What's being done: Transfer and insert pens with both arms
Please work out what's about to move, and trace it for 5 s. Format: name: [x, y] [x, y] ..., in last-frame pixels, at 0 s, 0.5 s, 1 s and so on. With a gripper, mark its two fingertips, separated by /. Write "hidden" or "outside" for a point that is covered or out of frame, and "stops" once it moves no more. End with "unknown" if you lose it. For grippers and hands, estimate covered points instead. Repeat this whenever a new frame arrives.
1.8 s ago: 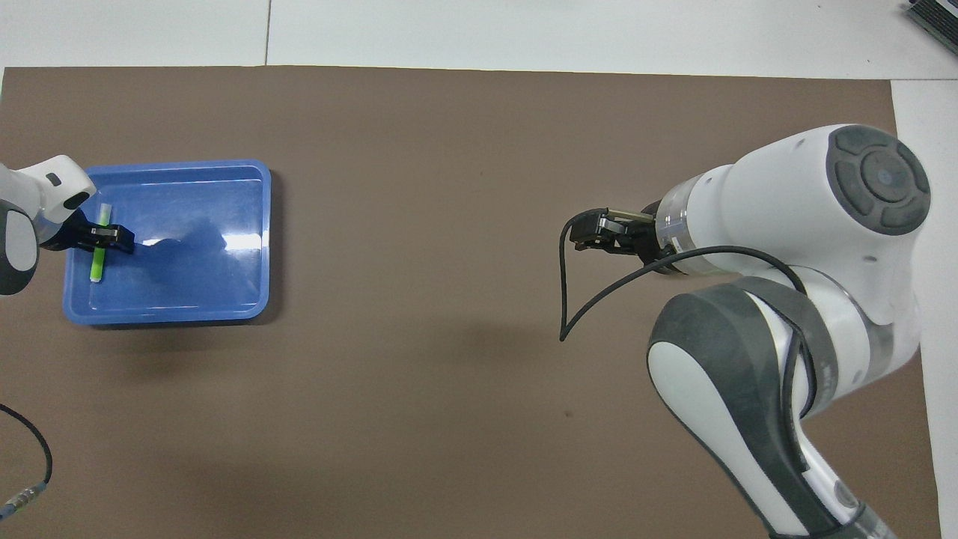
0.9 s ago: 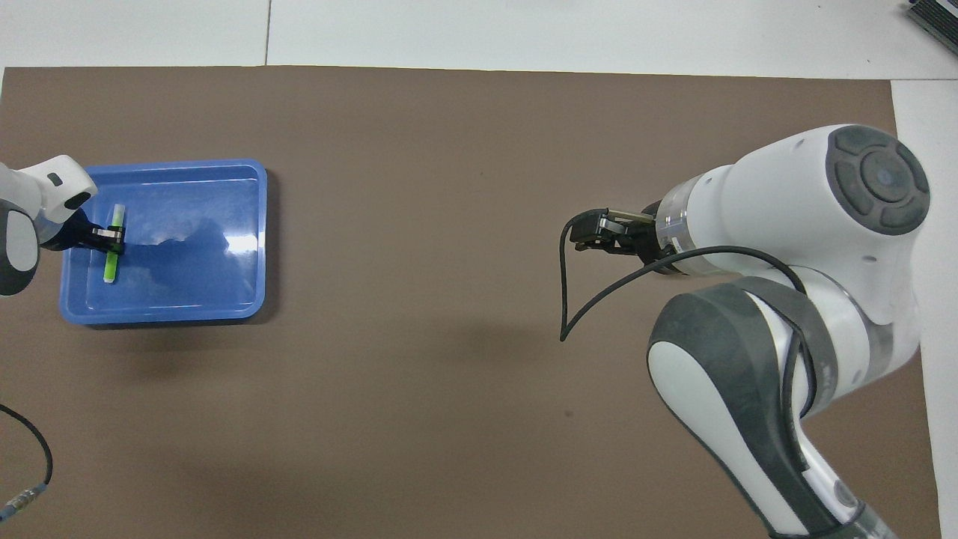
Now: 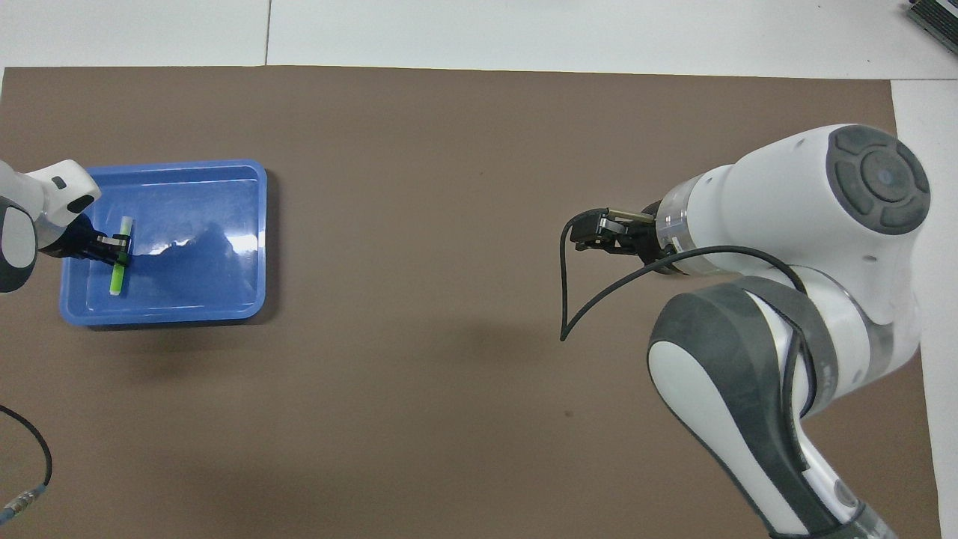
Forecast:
green pen: [121, 256] [174, 251] [219, 248] [271, 245] [351, 240] [408, 231] [435, 237] [444, 245] stops
robot's left gripper: [138, 260]/[128, 259] [195, 247]/[186, 248] [235, 249]/[228, 253] [279, 235]/[273, 245] [372, 234]/[368, 245] [425, 220]/[423, 232] [453, 231]/[451, 243] [450, 238]/[447, 250] stops
robot's right gripper: [645, 261]/[582, 243] [645, 261]/[582, 243] [645, 262]/[582, 243] [620, 258]/[562, 227] [538, 252]/[495, 200] [481, 277]/[446, 223] [472, 293]/[439, 245] [491, 272]/[461, 226] [487, 269]/[463, 234] stops

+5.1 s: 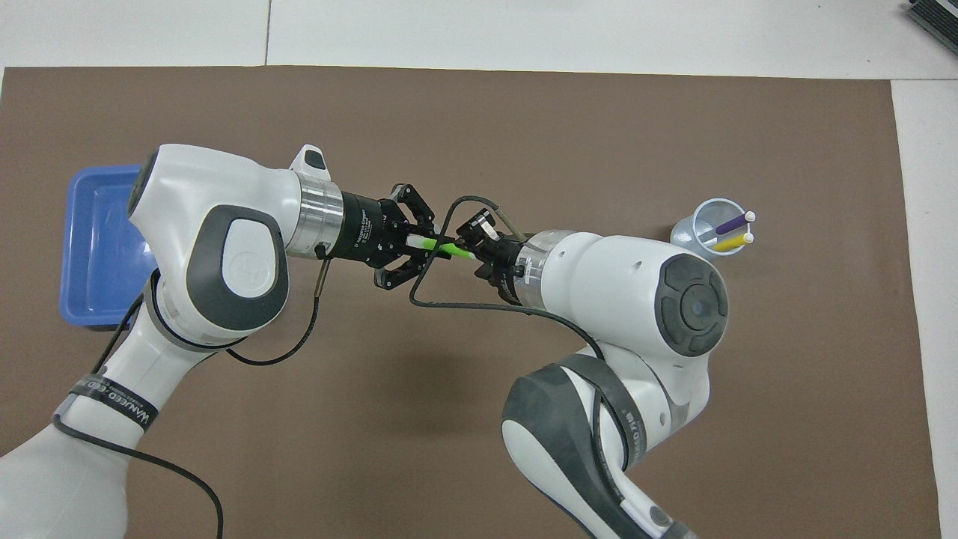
green pen: [443, 246] [442, 246] [442, 246] [454, 247] [459, 248] [508, 246] [615, 270] [712, 272] [758, 239] [752, 222] [741, 220]
robot's left gripper: [449, 239]/[447, 251] [449, 239]/[446, 251] [449, 239]/[447, 251] [449, 236]/[445, 252] [442, 202]/[430, 267] [410, 185]/[390, 250] [365, 189]/[330, 244] [315, 195]/[257, 228] [270, 194]/[200, 197] [236, 198]/[160, 194] [221, 205]/[143, 200]
robot's right gripper: [480, 268]/[462, 241] [477, 264]/[461, 242] [472, 257]/[463, 244] [471, 255]/[463, 244] [472, 254]/[465, 244] [531, 250]/[522, 241] [633, 274]/[621, 268] [790, 266]/[776, 264] [819, 235]/[806, 234] [776, 217]/[763, 217] [770, 213]/[757, 214]

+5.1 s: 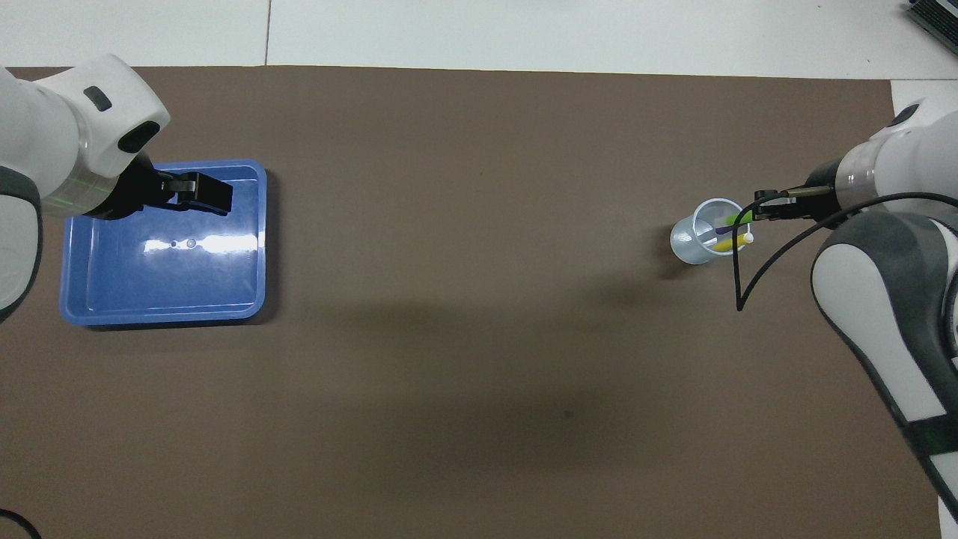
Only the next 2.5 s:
green pen: [739, 220] [733, 223] [720, 227] [724, 234] stops
robot's left gripper: [221, 205]/[143, 201] [186, 203]/[108, 203] [143, 202]/[63, 204] [129, 206]/[48, 209] [120, 214]/[36, 211] [121, 215]/[37, 213]
robot's right gripper: [769, 214]/[756, 214] [747, 219]/[736, 219] [736, 226]/[722, 226] [747, 226]/[713, 224] [770, 222]/[721, 220] [826, 235]/[753, 234]

